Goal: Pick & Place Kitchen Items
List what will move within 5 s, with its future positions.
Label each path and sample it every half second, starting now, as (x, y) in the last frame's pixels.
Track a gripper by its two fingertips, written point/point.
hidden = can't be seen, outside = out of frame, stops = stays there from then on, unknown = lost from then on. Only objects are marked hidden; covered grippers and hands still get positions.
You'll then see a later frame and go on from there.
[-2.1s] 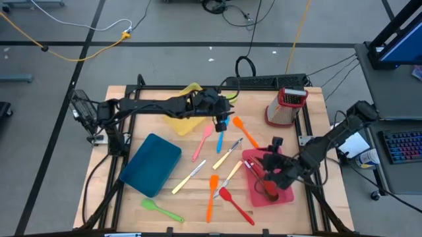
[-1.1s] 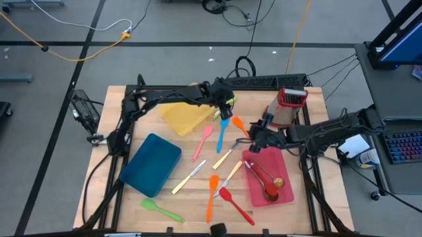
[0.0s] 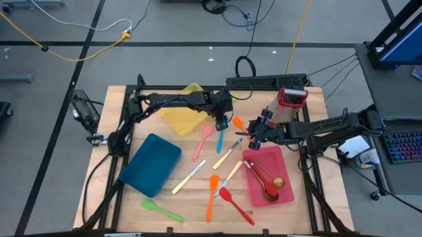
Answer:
green spoon: (226, 105) (226, 105) (226, 105) (226, 105) (226, 105) (226, 105) (226, 105) (234, 116) (242, 126) (250, 139) (263, 160)
yellow tray: (187, 109) (183, 109) (179, 109) stops
robot's left gripper: (224, 112)/(226, 118) (215, 108)/(217, 113) (208, 106)/(210, 112) (196, 95)/(200, 101) (181, 100)/(186, 106) stops
robot's right gripper: (247, 128)/(249, 121) (244, 127)/(247, 120) (232, 129)/(233, 122) (228, 112)/(229, 105) (221, 108)/(222, 102) (224, 108)/(224, 102) (224, 112)/(222, 107) (227, 114)/(227, 113) (229, 113)/(229, 112) (246, 144)/(246, 143) (259, 160)/(260, 159)

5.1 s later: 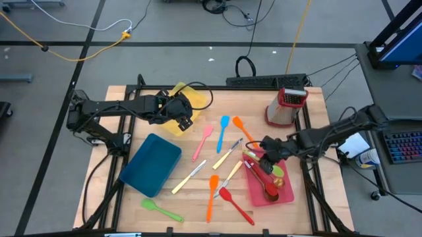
green spoon: (265, 164) (272, 172) stops
robot's left gripper: (180, 103)/(185, 109) (182, 102)/(188, 108) (190, 98)/(195, 105) (190, 97)/(194, 104) (192, 105)/(197, 112) (193, 129)/(197, 136) (191, 152)/(195, 159) (193, 166)/(195, 174) (188, 179)/(191, 185) (185, 176)/(188, 182) (183, 174)/(185, 180)
robot's right gripper: (260, 162)/(260, 161) (267, 171)/(268, 170) (270, 167)/(272, 166) (268, 168)/(271, 166) (258, 167)/(259, 164) (250, 150)/(250, 144) (239, 141)/(241, 133) stops

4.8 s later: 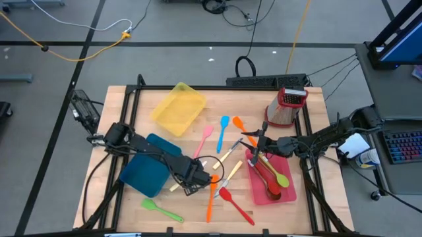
cream-handled knife: (189, 176) (189, 177) (190, 181) (189, 184) (191, 184) (192, 172) (195, 163) (197, 163) (197, 162) (195, 160) (193, 159)
robot's left gripper: (182, 173)/(185, 180) (189, 179)/(189, 180) (189, 179)/(189, 180) (178, 182)/(179, 188) (180, 184)/(180, 186) (183, 168)/(184, 172) (182, 144)/(183, 148) (195, 156)/(196, 160) (189, 167)/(190, 170) (187, 163)/(188, 167) (188, 158)/(190, 162)

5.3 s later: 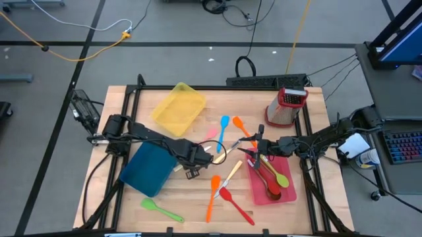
cream-handled knife: (193, 159) (194, 152) (195, 146) (195, 136) (188, 114) (179, 109) (173, 111) stops
robot's left gripper: (187, 161)/(189, 164) (192, 164)/(193, 166) (200, 157)/(201, 159) (192, 126)/(192, 128) (182, 108)/(183, 109) (175, 113)/(176, 115) (177, 111)/(180, 115) (176, 107)/(178, 111) (186, 114)/(188, 118) (180, 118)/(182, 123) (185, 126)/(188, 131)

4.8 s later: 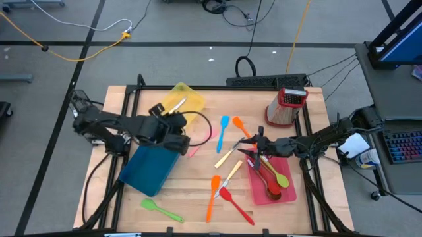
cream-handled knife: (229, 153) (229, 153) (229, 153) (229, 153) (229, 153) (227, 155) (223, 158) (218, 159) (209, 148) (199, 137) (191, 128)
robot's left gripper: (176, 117)/(179, 122) (209, 145)/(211, 150) (216, 151)/(217, 156) (217, 153)/(218, 157) (222, 157)/(224, 161) (220, 158)/(222, 162) (218, 160)/(220, 164) (216, 162)/(218, 167) (217, 162)/(218, 165) (209, 151)/(210, 152) (184, 124)/(185, 125)

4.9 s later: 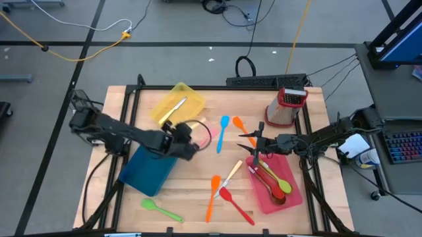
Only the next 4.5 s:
cream-handled knife: (191, 128) (188, 126) (185, 123) (183, 120) (184, 120) (184, 120) (185, 120) (186, 120) (187, 120) (191, 122)
cream-handled knife: (228, 179) (228, 179) (228, 179) (228, 179) (228, 179) (228, 179) (228, 178) (229, 178) (229, 173) (228, 163)
orange spatula: (212, 197) (212, 197) (212, 197) (212, 197) (212, 197) (212, 197) (211, 197) (210, 196) (208, 192) (205, 185)
robot's left gripper: (190, 129)/(192, 130) (167, 120)/(169, 121) (165, 120)/(167, 121) (177, 120)/(180, 122) (178, 121)/(180, 123) (179, 119)/(183, 123) (181, 118)/(185, 122) (182, 118)/(186, 122) (185, 120)/(189, 124) (203, 125)/(206, 130)
robot's right gripper: (237, 144)/(238, 136) (237, 144)/(238, 136) (237, 144)/(238, 136) (237, 144)/(238, 137) (238, 157)/(237, 150) (231, 162)/(229, 155) (238, 170)/(235, 163) (237, 173)/(234, 167) (236, 169)/(235, 166) (237, 158)/(236, 156)

